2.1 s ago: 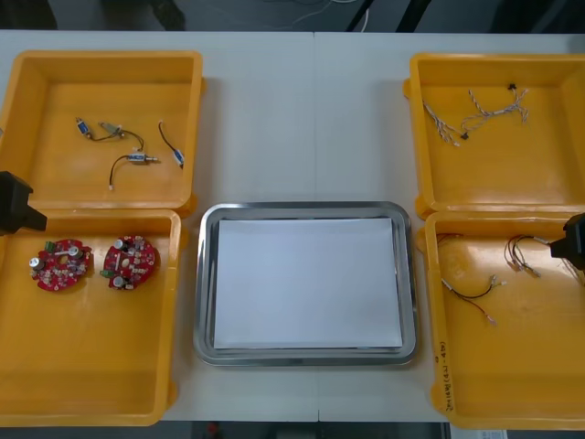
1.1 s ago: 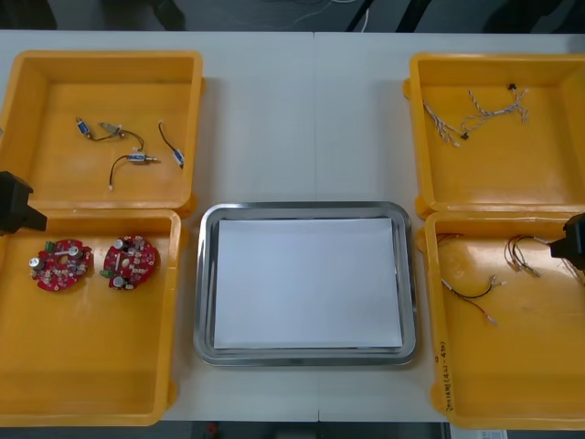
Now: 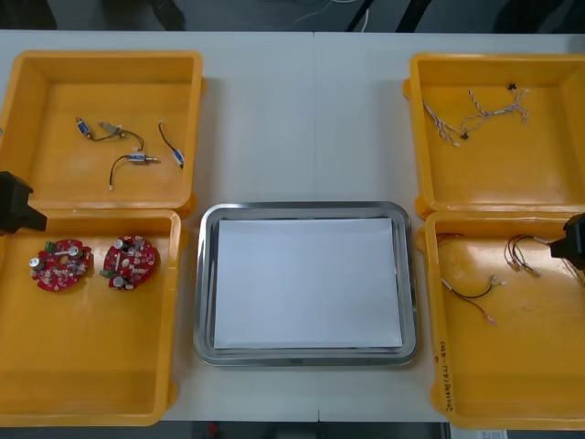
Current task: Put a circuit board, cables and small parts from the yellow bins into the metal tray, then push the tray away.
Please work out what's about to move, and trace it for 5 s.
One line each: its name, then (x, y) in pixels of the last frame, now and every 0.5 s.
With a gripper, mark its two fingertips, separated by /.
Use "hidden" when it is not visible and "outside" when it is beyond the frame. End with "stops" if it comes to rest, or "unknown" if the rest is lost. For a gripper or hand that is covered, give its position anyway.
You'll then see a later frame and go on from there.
left gripper: (47, 219)/(45, 230) (47, 219)/(45, 230) (47, 219)/(45, 230) (47, 219)/(45, 230) (47, 219)/(45, 230) (47, 219)/(45, 230) (45, 222)/(43, 233) (42, 229)/(40, 240) (38, 235)/(37, 246) (32, 231)/(29, 242) (35, 232)/(33, 243)
right gripper: (549, 244)/(551, 256) (549, 244)/(551, 256) (549, 244)/(551, 256) (549, 244)/(551, 256) (549, 244)/(551, 256) (549, 244)/(551, 256) (539, 258)/(541, 269) (521, 280)/(523, 292) (504, 303)/(505, 314) (497, 305)/(500, 315) (490, 307)/(498, 314)

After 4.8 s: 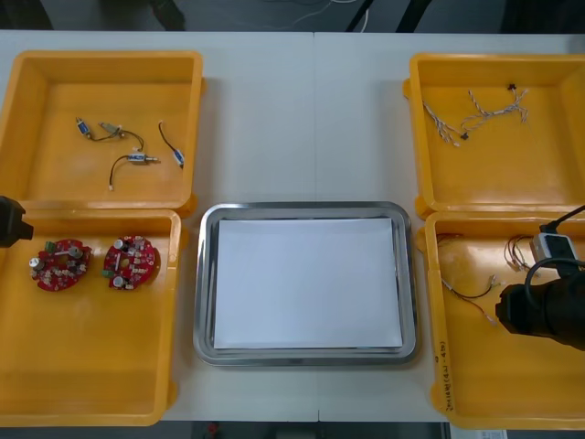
red circuit board: (61, 264) (61, 264) (61, 264) (61, 264) (61, 267) (56, 273) (46, 269) stops
red and black cable: (464, 280) (464, 280) (464, 280) (464, 280) (464, 280) (465, 280) (471, 281) (496, 284) (515, 293) (529, 307) (534, 315)
left gripper: (33, 228)/(31, 239) (37, 238)/(36, 249) (54, 248)/(29, 252) (55, 255)/(30, 258) (53, 260)/(33, 263) (46, 261)/(37, 264) (39, 260)/(31, 262) (20, 257)/(12, 259) (17, 257)/(4, 257) (25, 258)/(2, 256) (31, 258)/(4, 256)
right gripper: (495, 306)/(501, 315) (482, 308)/(494, 313) (476, 309)/(490, 313) (474, 311)/(488, 313) (471, 310)/(483, 312) (475, 310)/(481, 311) (488, 311)/(493, 313) (534, 308)/(538, 311) (561, 316)/(565, 319) (575, 331)/(579, 334) (576, 335)/(583, 338)

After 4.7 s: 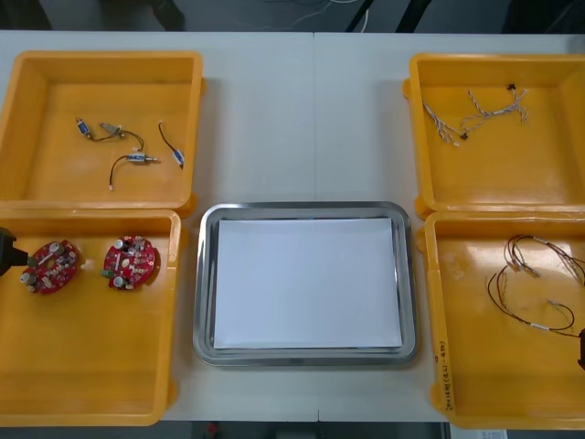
red circuit board: (50, 267) (50, 267) (50, 267) (51, 267) (52, 267) (52, 268) (50, 269) (48, 271) (46, 272) (49, 285) (53, 301)
red and black cable: (535, 312) (533, 318) (532, 323) stops
left gripper: (28, 259)/(2, 256) (33, 258)/(6, 256) (38, 257)/(9, 255) (41, 262)/(13, 261) (42, 270)/(17, 271) (42, 273)/(19, 275) (40, 275)/(21, 277) (36, 276)/(22, 278) (32, 277)/(23, 279) (34, 290)/(26, 291) (38, 305)/(30, 307)
right gripper: (580, 338)/(583, 340) (573, 334)/(583, 337) (566, 330)/(583, 333) (558, 319)/(580, 326) (549, 302)/(574, 316) (537, 307)/(561, 323) (525, 318)/(549, 334) (518, 329)/(541, 344) (510, 341)/(534, 355) (510, 341)/(529, 352) (513, 338)/(526, 346)

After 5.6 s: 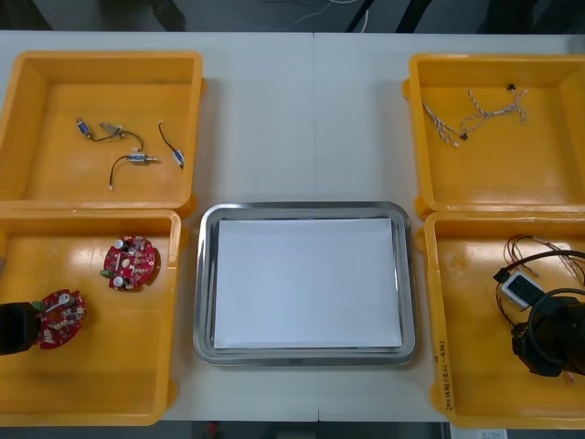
red and black cable: (532, 326) (543, 298) (573, 260) (561, 238) (529, 227) (473, 236) (450, 245) (452, 244) (455, 246) stops
left gripper: (42, 324)/(34, 326) (49, 325)/(39, 327) (52, 332)/(31, 333) (49, 315)/(24, 315) (44, 291)/(16, 289) (35, 271)/(8, 268) (34, 275)/(9, 273) (51, 285)/(24, 292) (52, 294)/(27, 301) (52, 301)/(30, 308) (47, 301)/(34, 306)
right gripper: (516, 335)/(522, 339) (540, 306)/(545, 310) outside outside (533, 237)/(535, 242) (479, 244)/(481, 250) (456, 252)/(458, 258) (458, 252)/(460, 257) (460, 253)/(462, 259) stops

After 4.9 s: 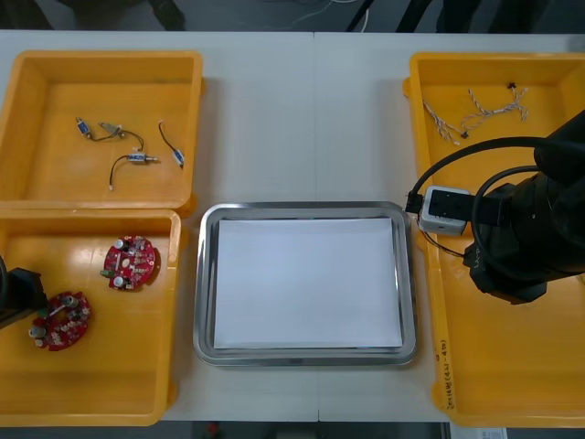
left gripper: (48, 301)/(34, 306) (44, 300)/(37, 304) (40, 299)/(32, 302) (23, 293)/(15, 297) outside outside outside outside outside outside (12, 307)/(0, 305)

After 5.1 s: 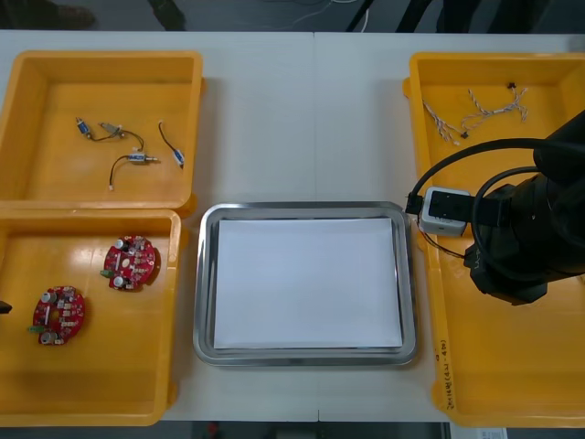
red circuit board: (58, 316) (58, 316) (58, 316) (58, 316) (58, 316) (58, 324) (58, 331) (53, 330) (36, 323) (26, 306) (41, 281)
left gripper: (12, 307)/(0, 305) (15, 309)/(1, 306) (29, 314)/(10, 310) (39, 318)/(20, 315) (45, 321)/(28, 317) (46, 322)/(34, 319) (45, 322)/(37, 320) (40, 320)/(33, 319) (23, 311)/(16, 310) (12, 292)/(5, 292) (27, 268)/(19, 270)

